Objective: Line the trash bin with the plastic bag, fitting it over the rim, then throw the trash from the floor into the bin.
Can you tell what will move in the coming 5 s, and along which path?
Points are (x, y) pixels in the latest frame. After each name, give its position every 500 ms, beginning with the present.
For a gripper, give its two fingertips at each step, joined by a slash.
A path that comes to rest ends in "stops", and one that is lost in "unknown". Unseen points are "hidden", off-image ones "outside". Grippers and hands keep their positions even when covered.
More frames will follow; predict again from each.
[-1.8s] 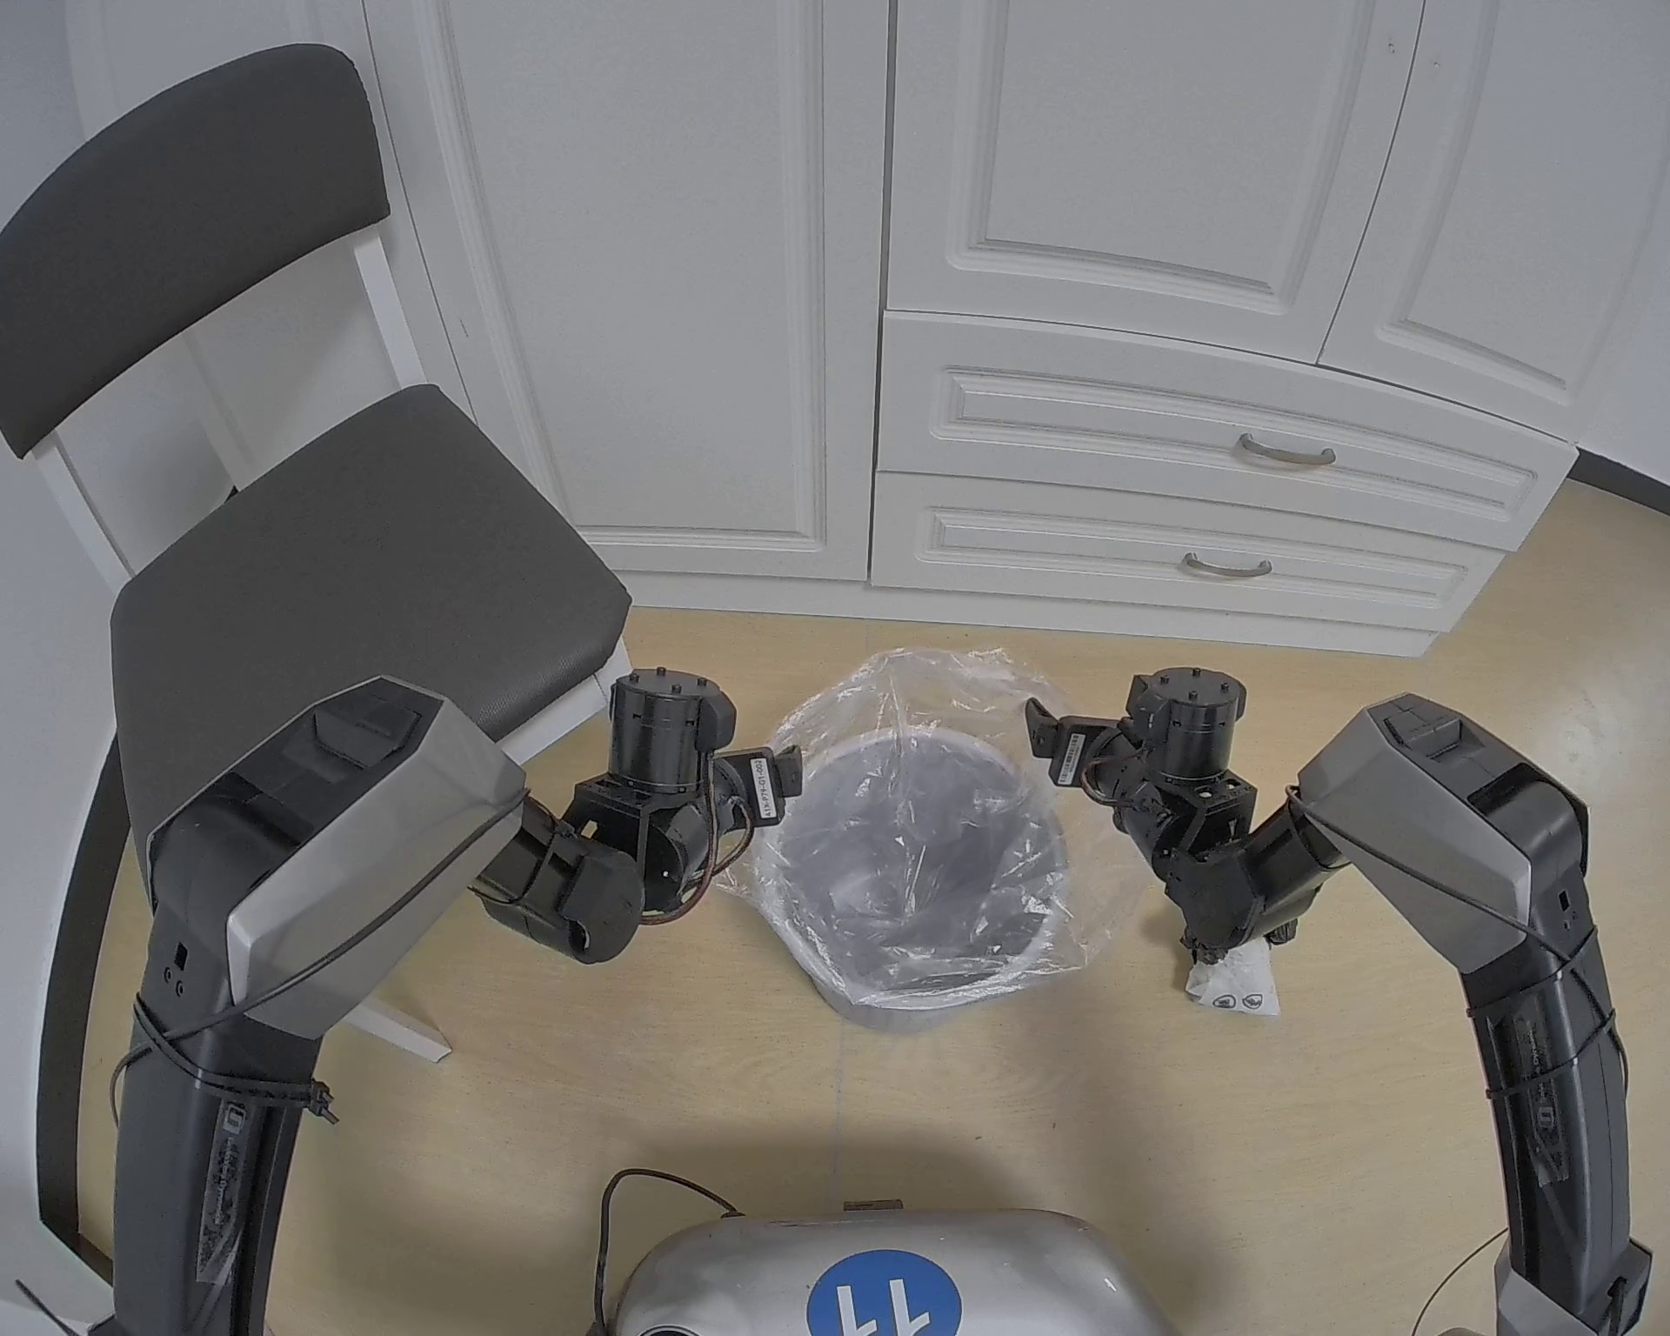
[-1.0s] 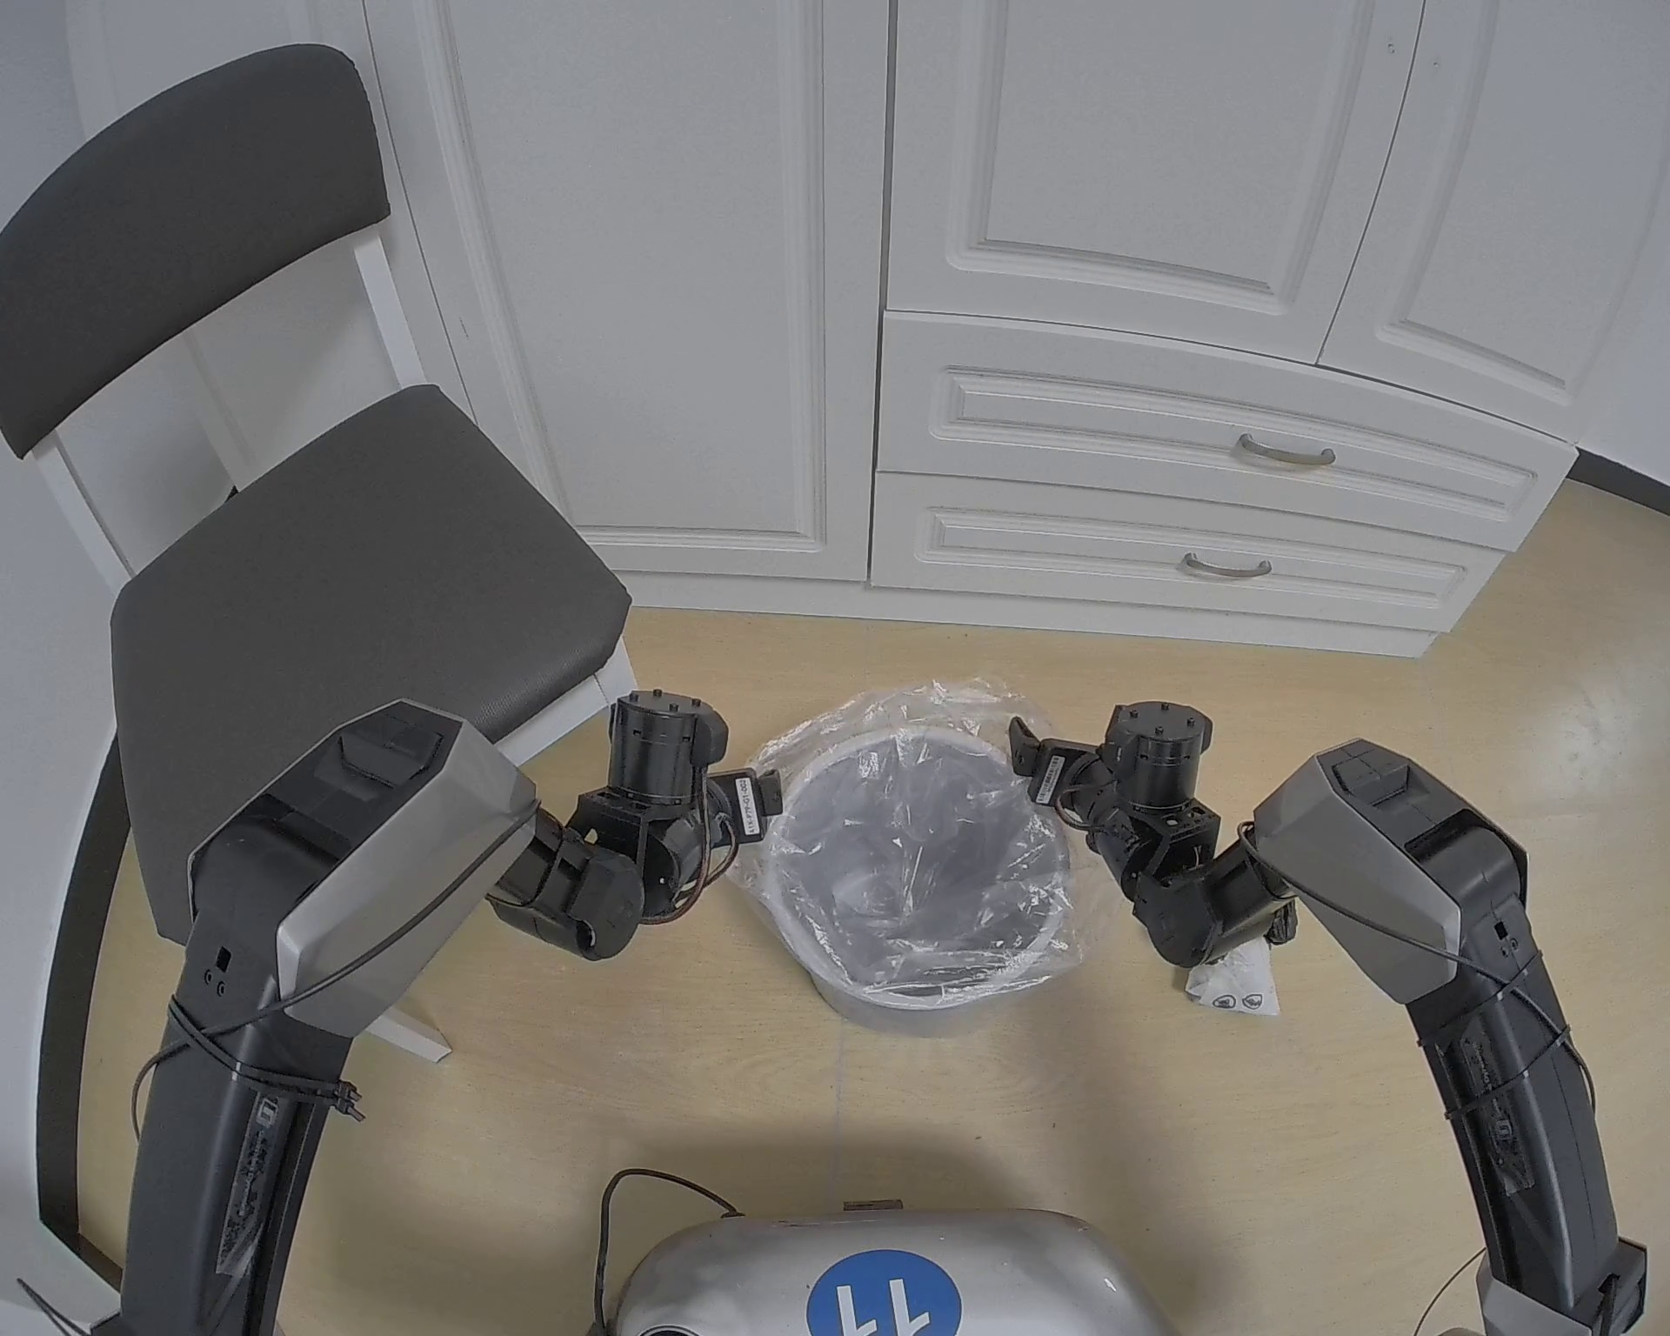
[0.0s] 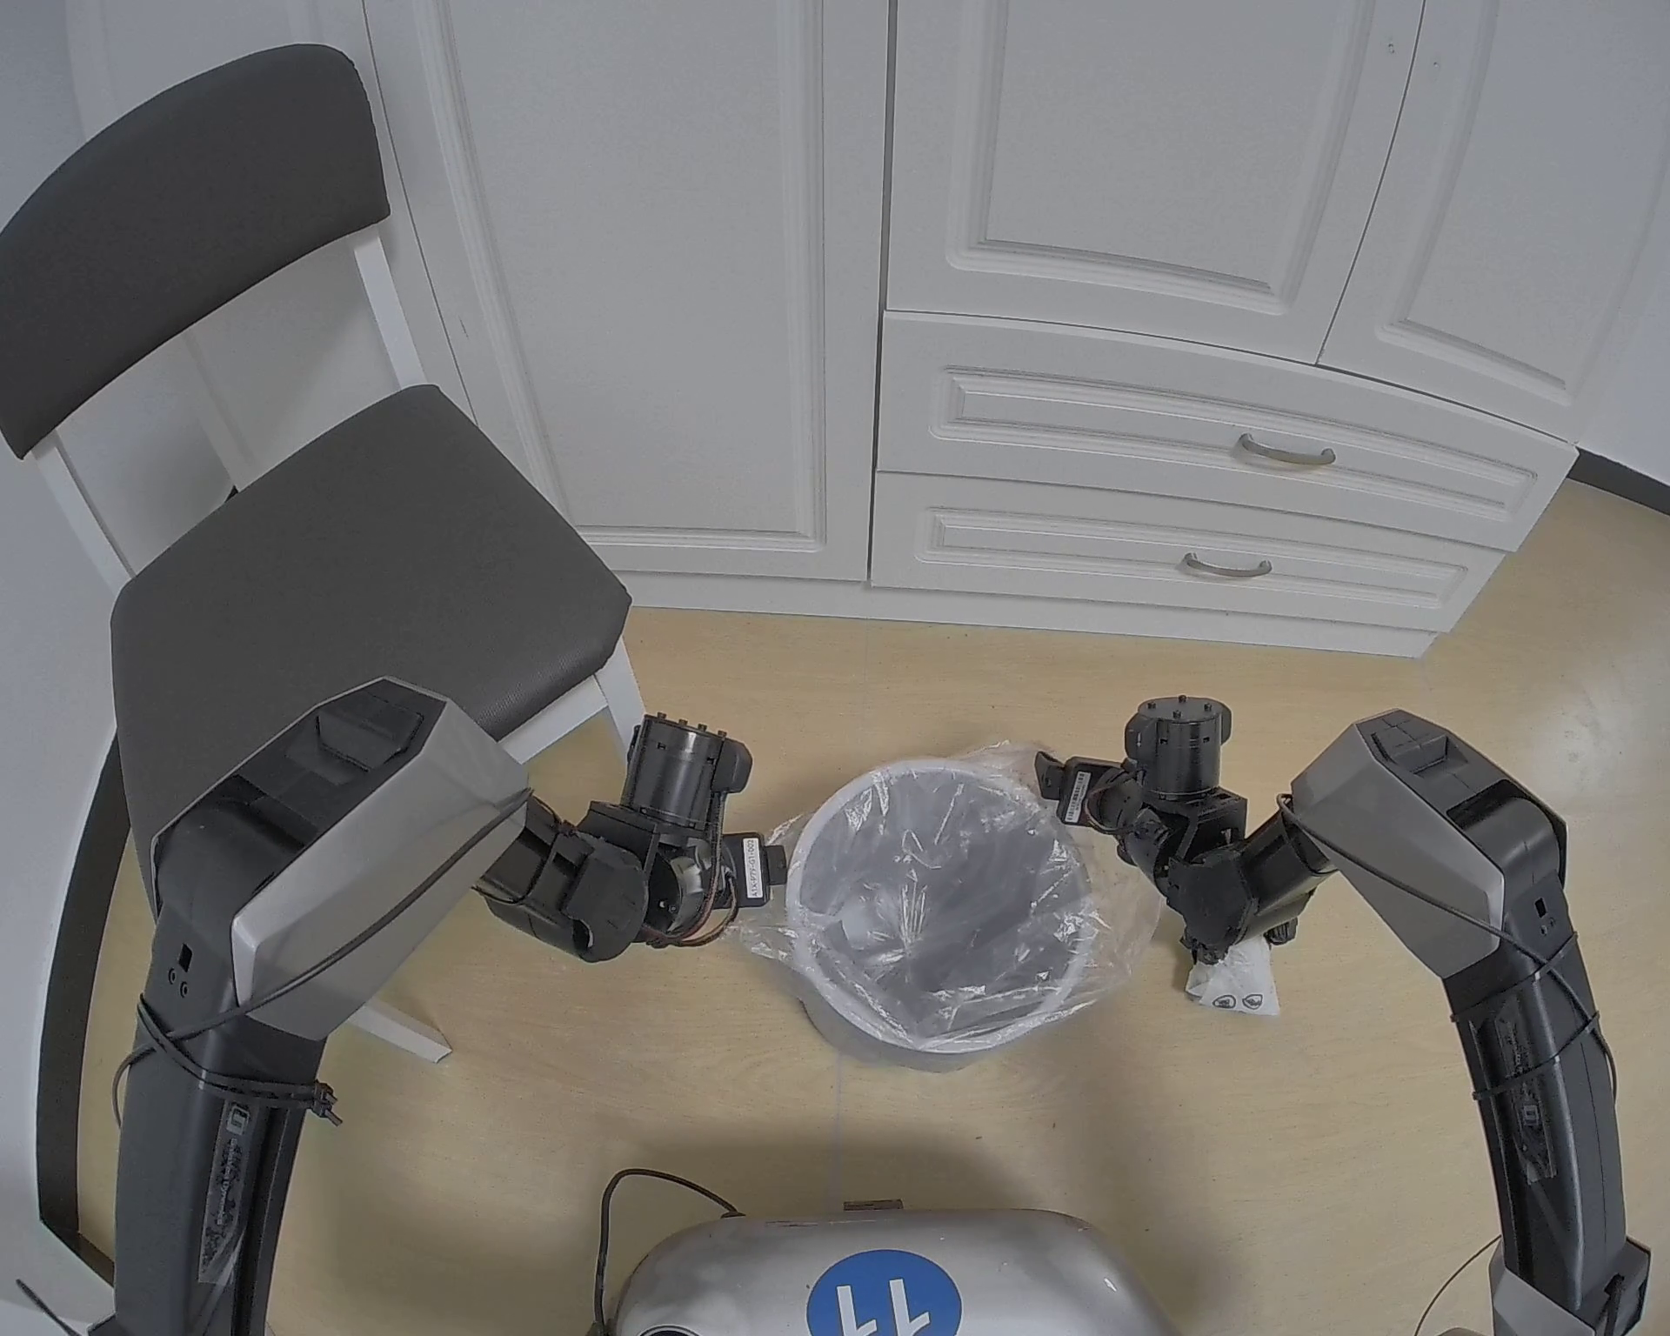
gray round trash bin: (942, 913) (922, 912) (911, 911) (912, 911) (903, 915) (879, 925) stops
clear plastic bag: (947, 900) (929, 899) (918, 897) (917, 901) (907, 918) (885, 935) stops
robot's left gripper: (659, 865)/(774, 857) (646, 854)/(761, 847) (644, 833)/(765, 831) (671, 827)/(798, 834) (692, 836)/(822, 861) (689, 844)/(818, 876) (677, 845)/(806, 879) (667, 856)/(794, 898) (657, 889)/(778, 941) (611, 913)/(725, 985) (604, 932)/(713, 1004)
robot's right gripper: (1046, 757)/(1143, 770) (1043, 744)/(1144, 757) (1049, 775)/(1160, 763) (1076, 851)/(1181, 823) (1054, 895)/(1153, 874) (1002, 949)/(1106, 917) (1033, 979)/(1133, 933) (1077, 968)/(1177, 913) (1072, 929)/(1177, 864) (1056, 947)/(1162, 875) (1042, 965)/(1148, 889)

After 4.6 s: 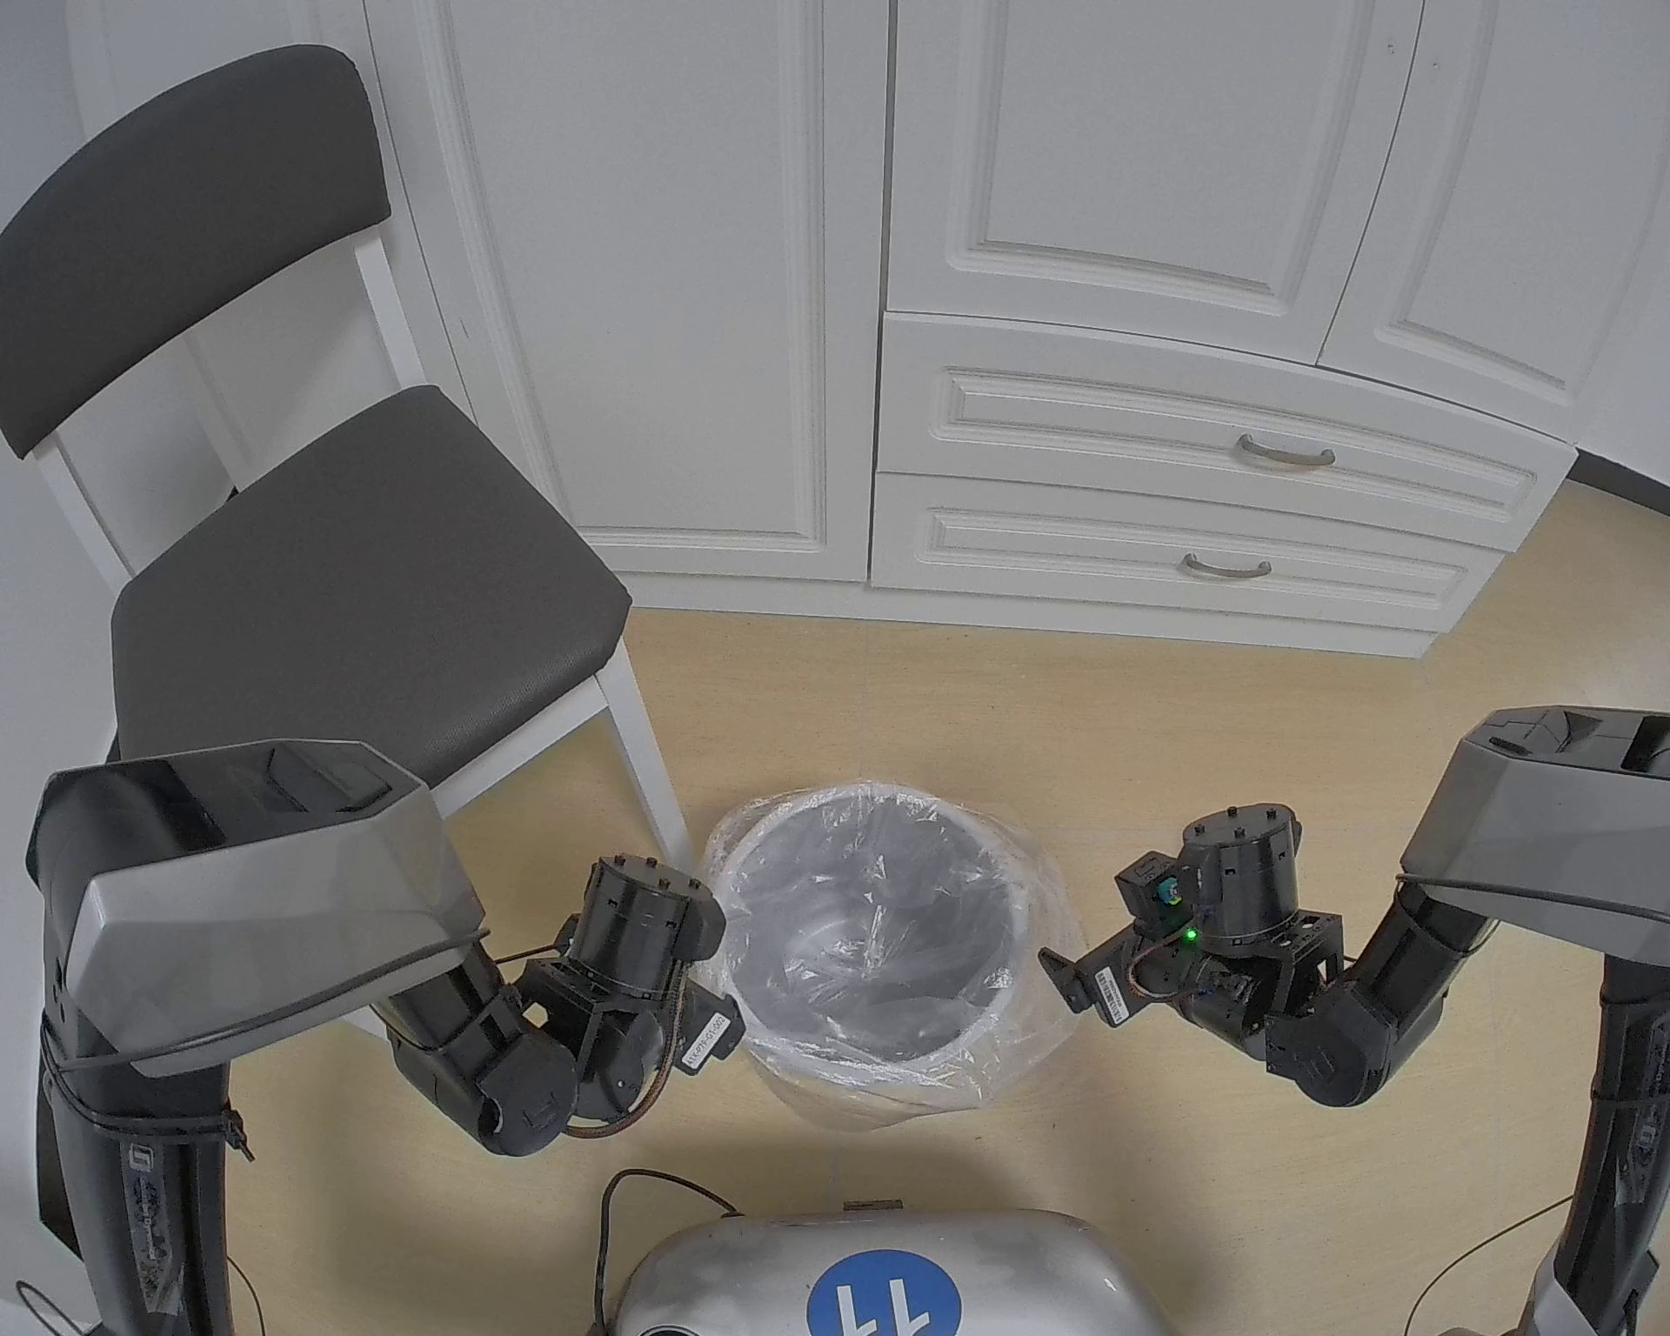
robot's left gripper: (612, 923)/(725, 997) (600, 933)/(708, 1004) (608, 925)/(714, 987) (628, 922)/(737, 968) (621, 927)/(728, 971) (612, 938)/(712, 998) (588, 912)/(684, 988) (582, 904)/(679, 985) stops
robot's right gripper: (1051, 951)/(1158, 878) (1041, 967)/(1147, 891) (1037, 971)/(1143, 895) (1036, 975)/(1141, 899) (988, 923)/(1102, 859) (920, 969)/(1036, 906) (837, 911)/(956, 846) (843, 941)/(947, 867) (836, 1013)/(939, 920) (829, 960)/(938, 876) (831, 945)/(934, 879)

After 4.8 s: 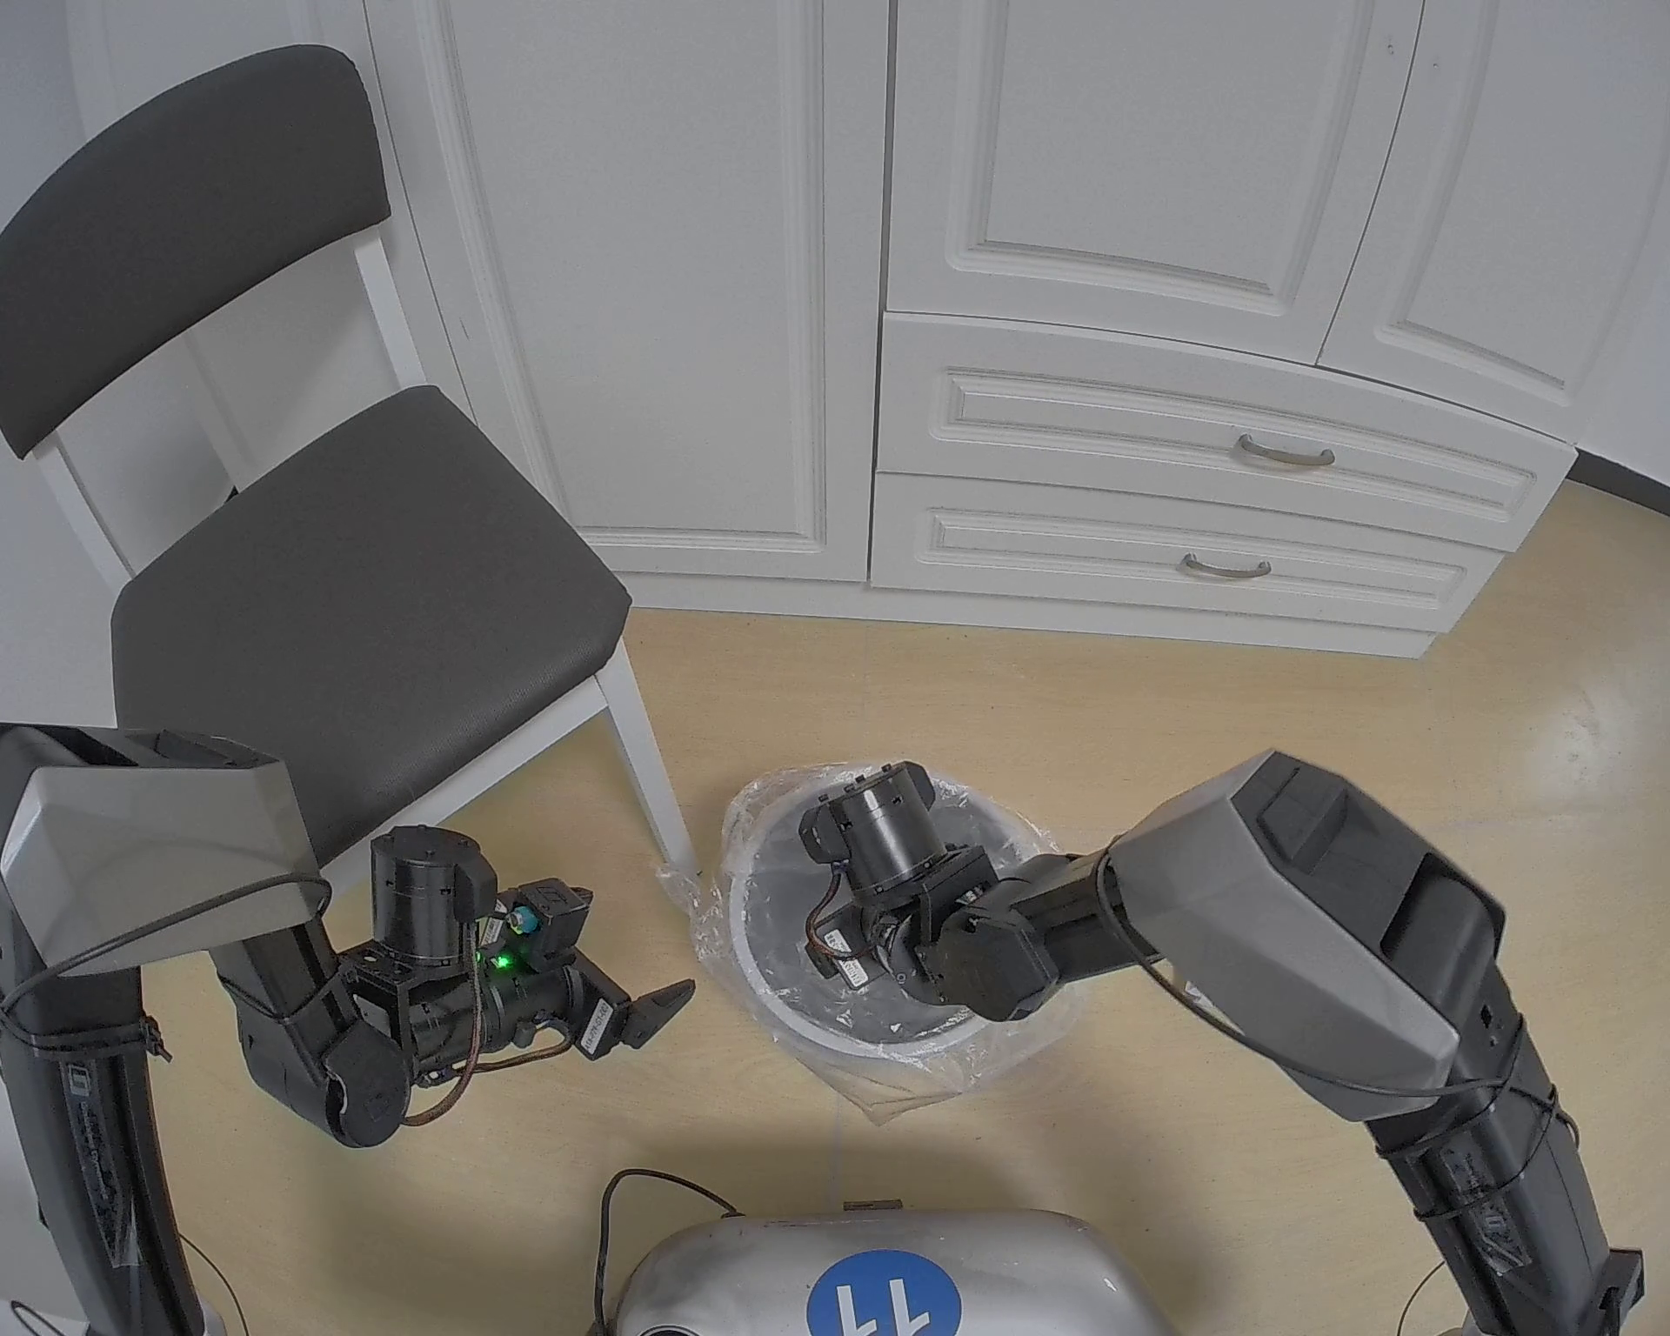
gray round trash bin: (885, 916) (885, 916) (885, 916) (892, 906) (903, 887) (924, 843) stops
clear plastic bag: (887, 929) (885, 929) (885, 929) (894, 916) (903, 892) (924, 845) stops
robot's right gripper: (829, 930)/(935, 862) (837, 978)/(936, 903) (837, 1029)/(937, 936) (836, 1044)/(934, 952) (850, 1010)/(948, 930) (868, 951)/(968, 880) (852, 961)/(957, 881) (837, 950)/(943, 872) (828, 931)/(932, 861) (822, 958)/(919, 886) (793, 977)/(901, 899)

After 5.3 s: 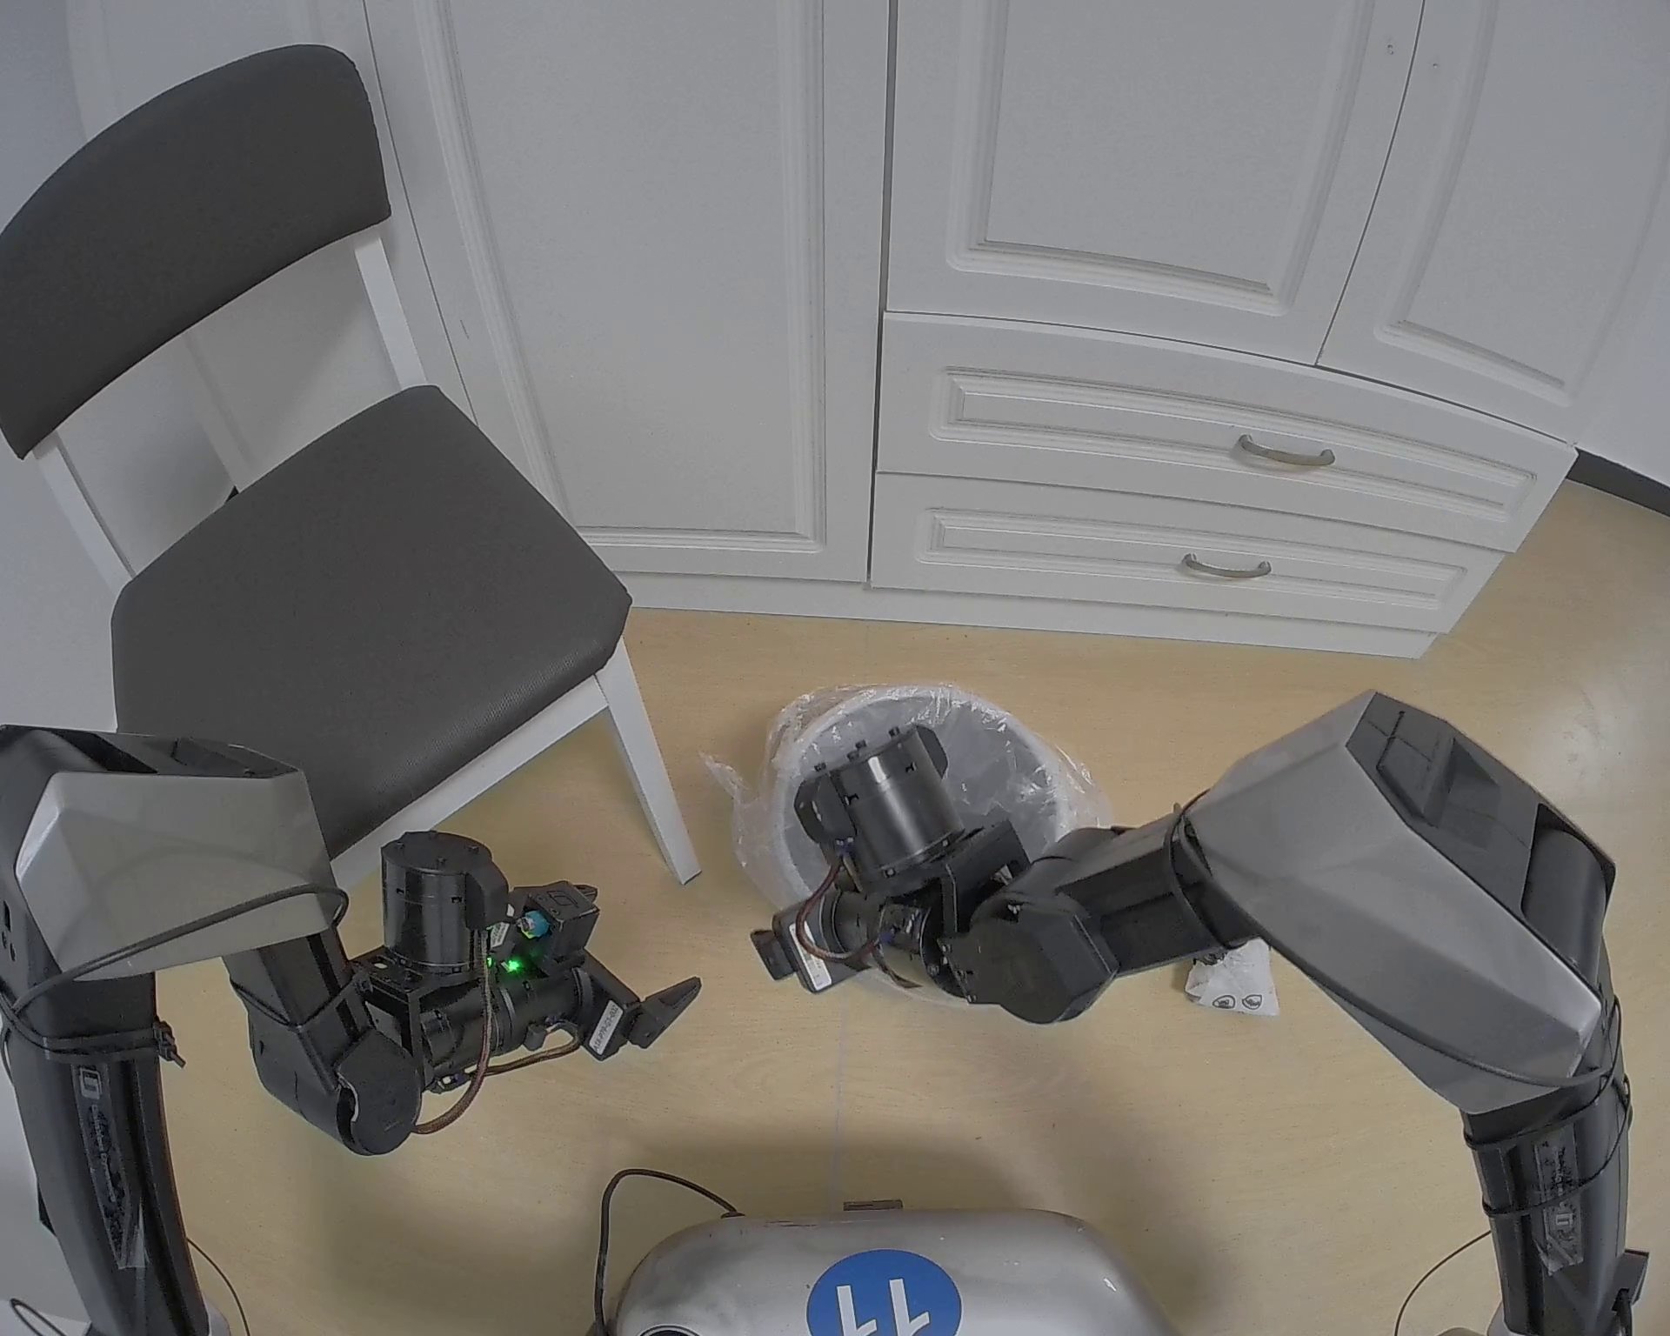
gray round trash bin: (921, 840) (917, 840) (910, 844) (892, 837) (892, 835) (892, 835) (913, 844) (922, 880) (899, 897) (866, 892) (853, 890)
clear plastic bag: (921, 843) (917, 843) (910, 847) (898, 837) (898, 835) (898, 835) (910, 844) (912, 880) (891, 897) (862, 892) (851, 890)
robot's right gripper: (764, 933)/(886, 871) (832, 855)/(951, 812) (873, 917)/(982, 858) (886, 926)/(997, 854) (952, 814)/(1070, 761) (945, 782)/(1057, 749) (914, 762)/(1023, 746) (928, 791)/(1036, 771) (920, 818)/(1034, 790) (918, 770)/(1037, 749) (881, 724)/(998, 715)

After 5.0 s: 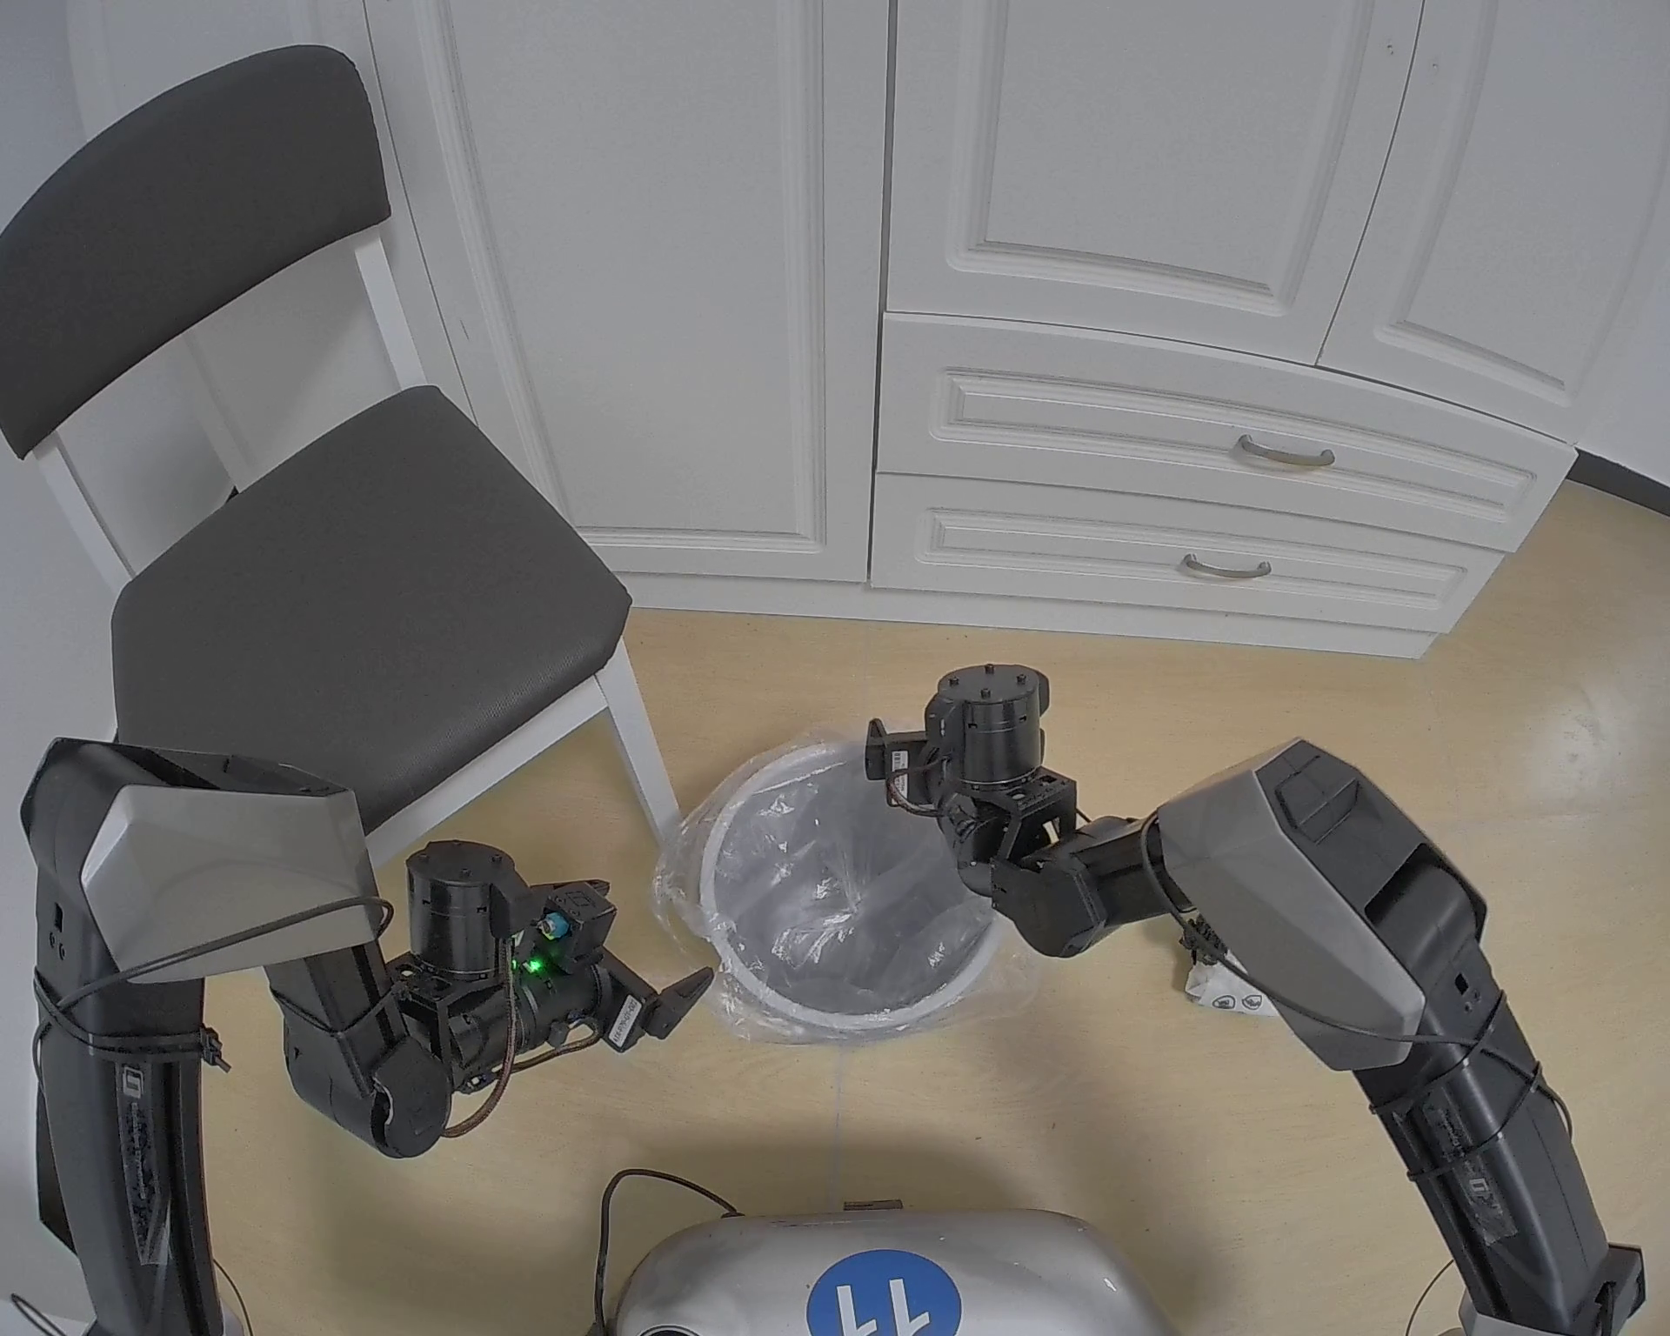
gray round trash bin: (853, 890) (854, 894) (856, 892) (856, 892) (856, 913) (853, 928) stops
clear plastic bag: (851, 890) (853, 891) (856, 890) (856, 890) (856, 910) (854, 925) (853, 926) (853, 926) (853, 926) (856, 926) (869, 929)
robot's left gripper: (606, 889)/(706, 971) (604, 887)/(704, 968) (604, 885)/(704, 966) (609, 855)/(717, 921) (601, 848)/(709, 913) (596, 842)/(704, 906) (588, 845)/(696, 909) (574, 897)/(676, 959) (598, 913)/(692, 969) (616, 899)/(704, 949) (651, 877)/(734, 923)
robot's right gripper: (881, 724)/(998, 715) (873, 727)/(992, 722) (916, 754)/(1036, 784) (914, 718)/(1031, 754) (881, 728)/(990, 755) (902, 740)/(1010, 764) (916, 717)/(1032, 739) (1009, 791)/(1130, 810) (1061, 794)/(1173, 815) stops

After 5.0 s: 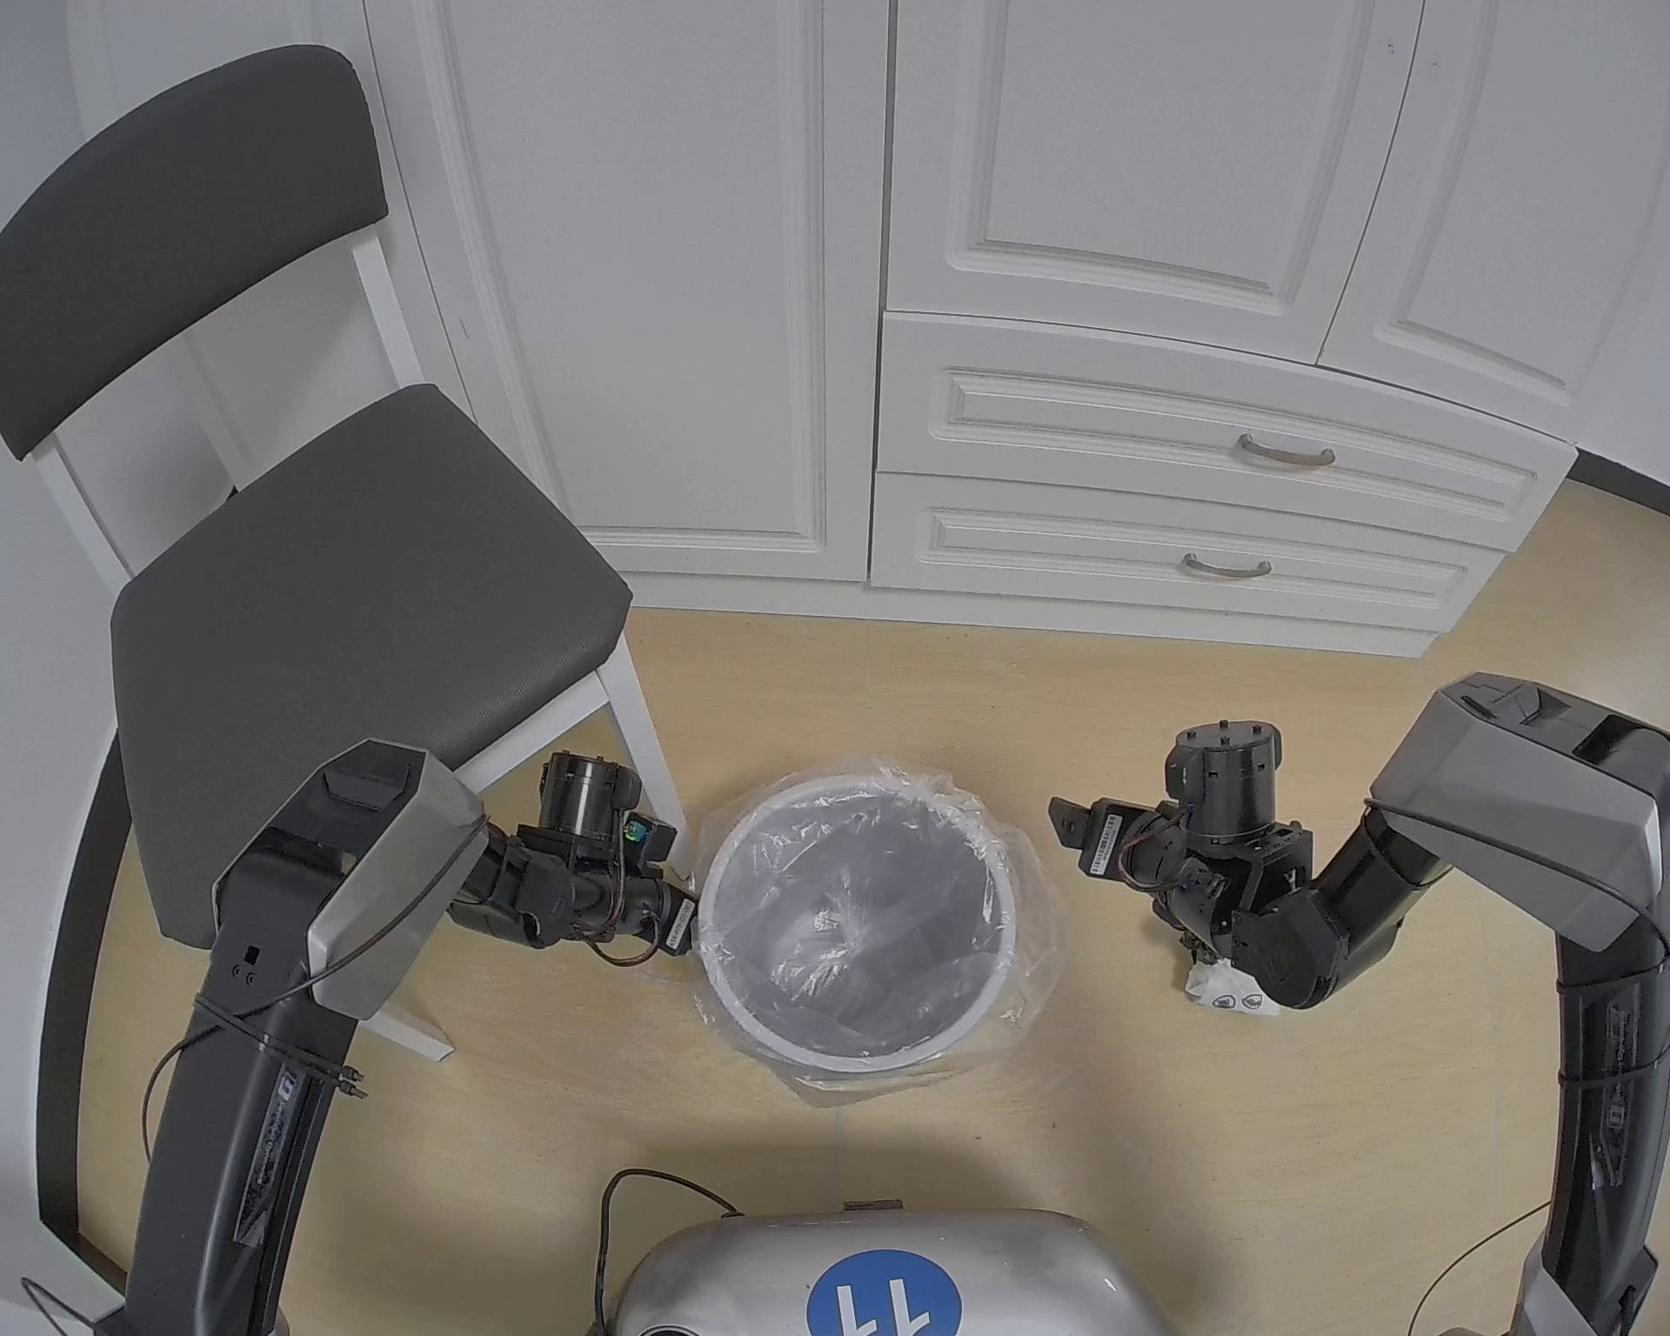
robot's left gripper: (651, 877)/(734, 923) (636, 903)/(713, 959) (638, 915)/(714, 970) (639, 917)/(714, 972) (622, 908)/(700, 964) (600, 906)/(694, 946) (564, 899)/(665, 943) (556, 926)/(665, 980) (547, 991)/(676, 1060) (392, 986)/(535, 1055) (306, 930)/(441, 987)
robot's right gripper: (1059, 805)/(1165, 825) (1059, 821)/(1165, 839) (1063, 836)/(1169, 849) (1063, 847)/(1168, 859) (1062, 838)/(1168, 850) (1069, 824)/(1176, 837) (1094, 817)/(1203, 824) (1115, 815)/(1228, 811) (1180, 861)/(1297, 811) (1251, 843)/(1373, 774) (1286, 900)/(1395, 862)

